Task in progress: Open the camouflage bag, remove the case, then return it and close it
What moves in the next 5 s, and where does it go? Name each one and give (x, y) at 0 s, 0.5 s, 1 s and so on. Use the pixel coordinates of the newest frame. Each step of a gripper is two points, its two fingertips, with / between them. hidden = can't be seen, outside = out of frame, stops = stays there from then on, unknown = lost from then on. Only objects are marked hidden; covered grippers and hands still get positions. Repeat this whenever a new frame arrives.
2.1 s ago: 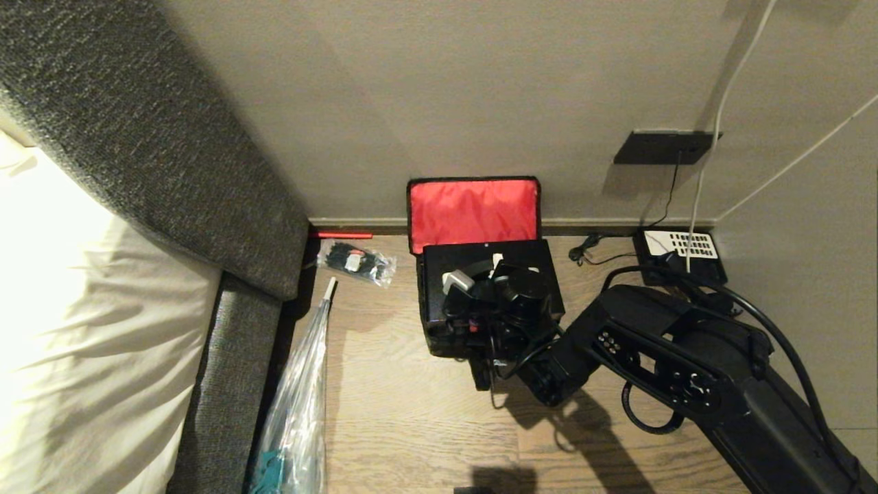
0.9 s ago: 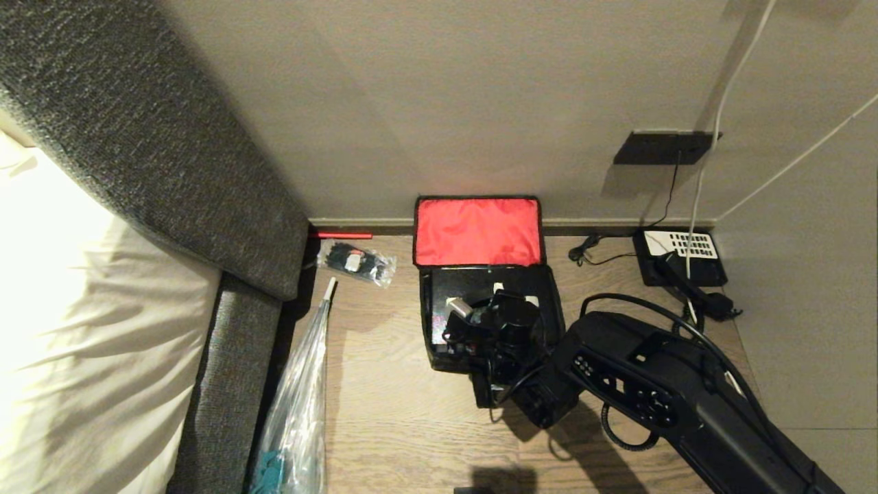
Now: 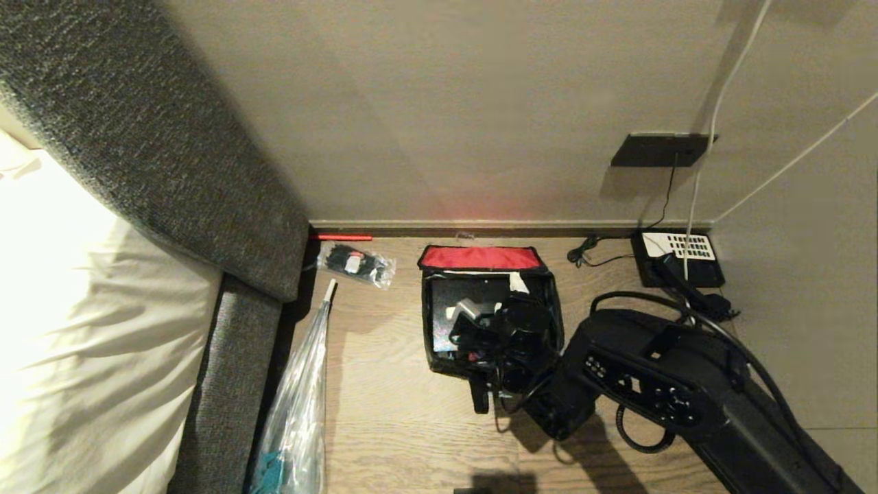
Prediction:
black case with handle: (491, 318) (491, 318) (491, 318) (491, 318) (491, 318) (491, 318) (491, 318) (492, 326) (495, 360) (498, 382) (498, 383)
camouflage bag with red lining: (490, 314) (490, 314) (490, 314) (490, 314) (490, 314) (490, 314) (490, 314) (492, 321) (495, 351) (498, 370) (498, 370)
robot's right gripper: (497, 308)/(508, 280) (552, 267)/(553, 266) (733, 265)/(735, 264) outside outside stops

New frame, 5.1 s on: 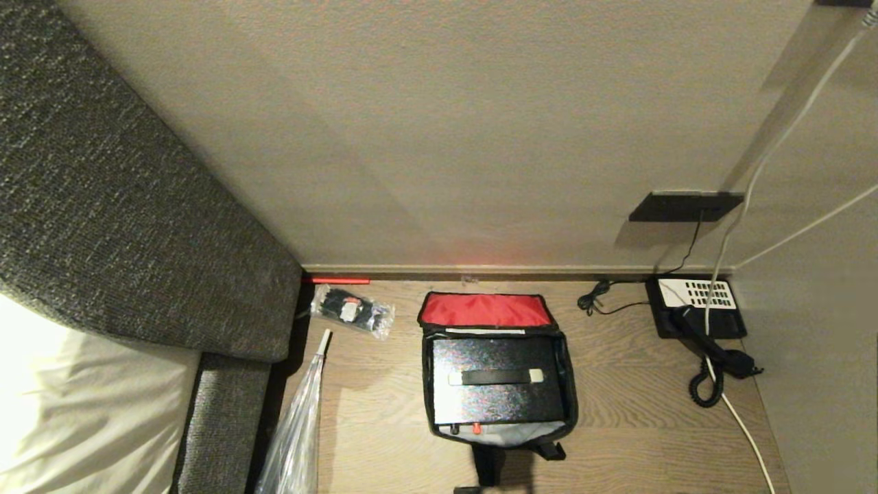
black case with handle: (498, 383) (498, 380) (499, 370) (500, 357) (503, 346) (506, 339) stops
camouflage bag with red lining: (498, 370) (498, 367) (499, 357) (500, 342) (503, 328) (506, 321) stops
robot's right gripper: outside outside outside outside outside outside outside outside (697, 397)/(698, 397) (620, 316)/(621, 317) (580, 277)/(601, 291)

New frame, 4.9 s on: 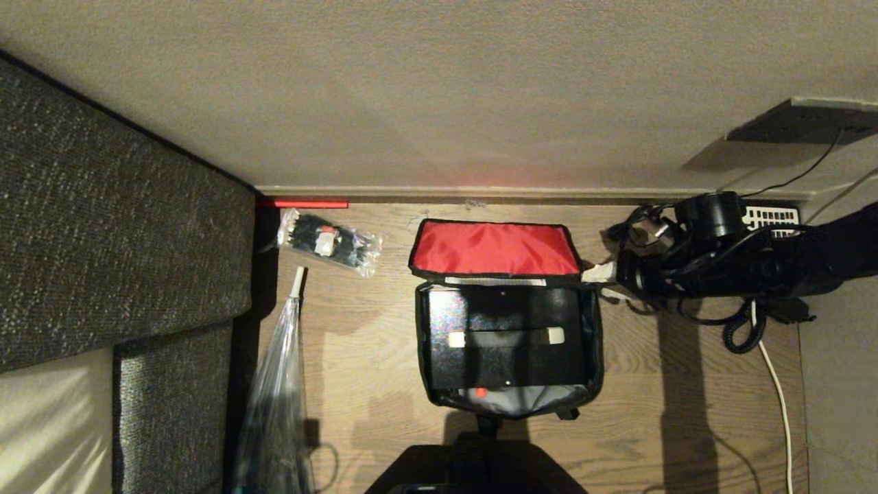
camouflage bag with red lining: (506, 321) (506, 321) (506, 321) (506, 319) (506, 313) (506, 308) (507, 305) stops
robot's right gripper: (582, 282)/(602, 295) (571, 250)/(597, 271) (553, 247)/(581, 274) (542, 240)/(564, 261) (552, 250)/(554, 251) (557, 244)/(558, 245) (564, 276)/(566, 276) (562, 288)/(564, 287) (556, 273)/(557, 271) (559, 283)/(560, 280) (563, 295)/(564, 291)

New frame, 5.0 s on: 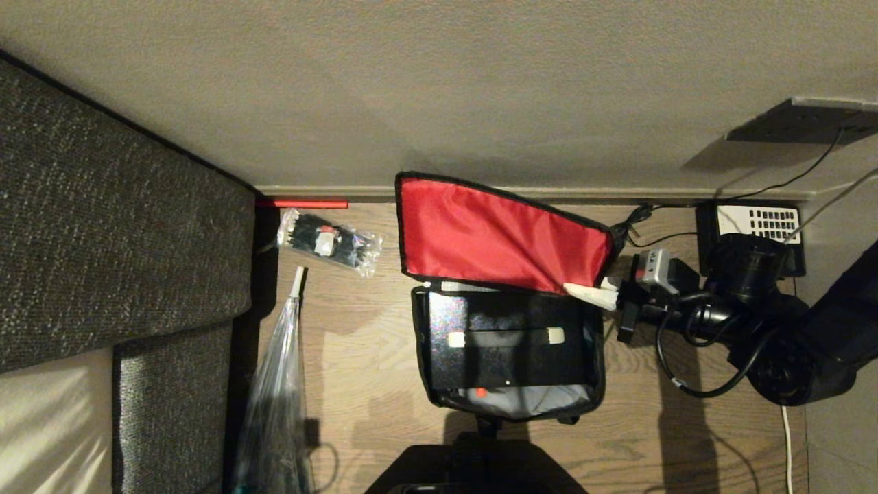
camouflage bag with red lining: (505, 301) (504, 323) (504, 336) (506, 344) stops
robot's right gripper: (563, 295)/(564, 291) (567, 326)/(568, 322) (570, 374)/(575, 335) (590, 405)/(593, 343) (631, 413)/(631, 341) (648, 390)/(659, 357) (704, 351)/(705, 351) (826, 443)/(828, 443) outside outside outside

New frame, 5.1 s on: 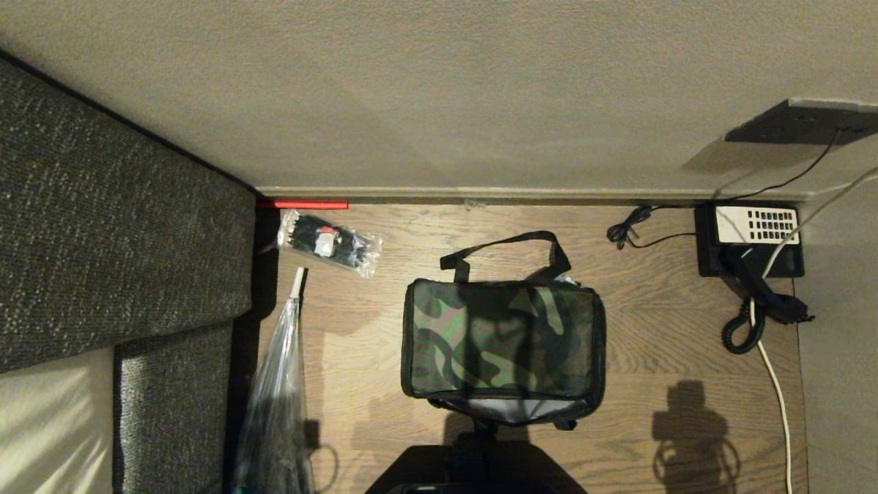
black case with handle: hidden hidden hidden (501, 365) (499, 371) (497, 384) (495, 397) (494, 405) hidden hidden hidden
camouflage bag with red lining: (503, 350) (503, 350) (502, 354) (500, 364) (498, 375) (496, 388) (495, 402) (493, 418) (492, 433) (491, 449) (492, 460)

